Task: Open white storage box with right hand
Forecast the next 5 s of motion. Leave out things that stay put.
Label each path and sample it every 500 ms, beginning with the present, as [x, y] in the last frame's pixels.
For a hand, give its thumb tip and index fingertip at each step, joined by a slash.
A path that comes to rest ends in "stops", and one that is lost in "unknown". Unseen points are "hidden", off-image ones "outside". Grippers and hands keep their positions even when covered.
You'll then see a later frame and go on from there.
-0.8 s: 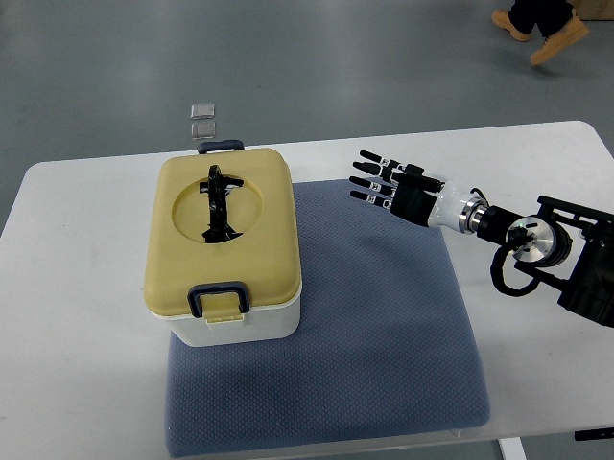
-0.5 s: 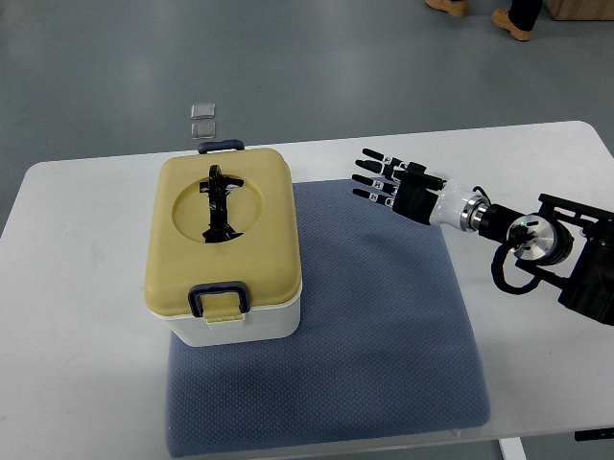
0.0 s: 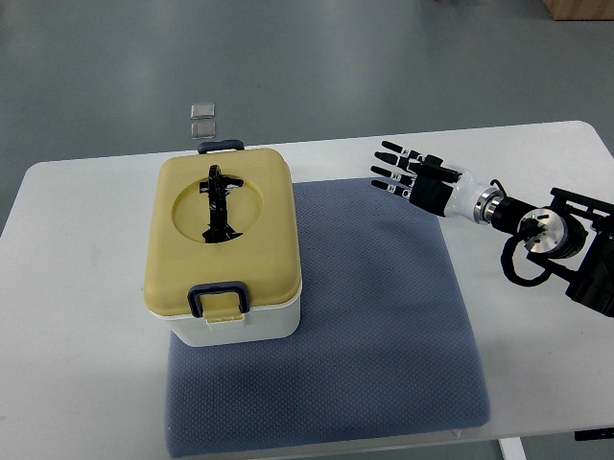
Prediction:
yellow box lid with black handle: [223, 229] [223, 229] [223, 229] [223, 229] [223, 229] [223, 229] [223, 229] [223, 229] [220, 227] [211, 228] [245, 170]
white and black robot hand: [400, 164]/[382, 144] [387, 156]/[378, 116] [368, 152]/[358, 98] [326, 163]/[281, 117] [285, 175]/[204, 136] [247, 199]/[150, 167] [237, 212]/[144, 182] [234, 202]/[170, 189] [224, 193]/[178, 191] [217, 192]/[190, 193] [261, 127]/[232, 124]

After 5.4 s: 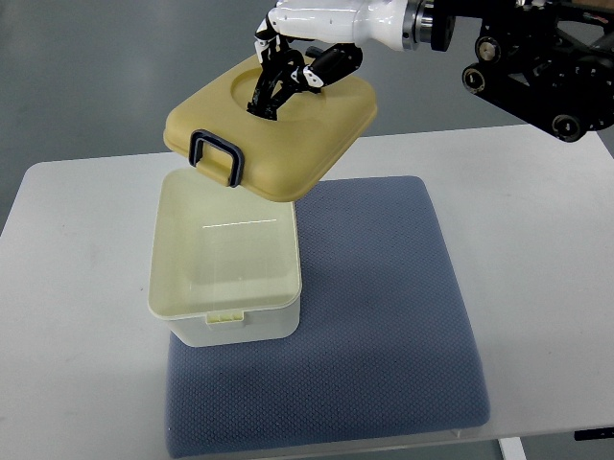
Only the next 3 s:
yellow box lid with black handle: [272, 123] [375, 133] [409, 179] [393, 208] [381, 231] stops
white and black robot hand: [296, 76]/[266, 69] [393, 93]/[366, 83] [422, 147]/[397, 136] [413, 177]/[368, 142] [398, 187]/[351, 128] [380, 140]/[373, 78] [383, 137]/[380, 93]

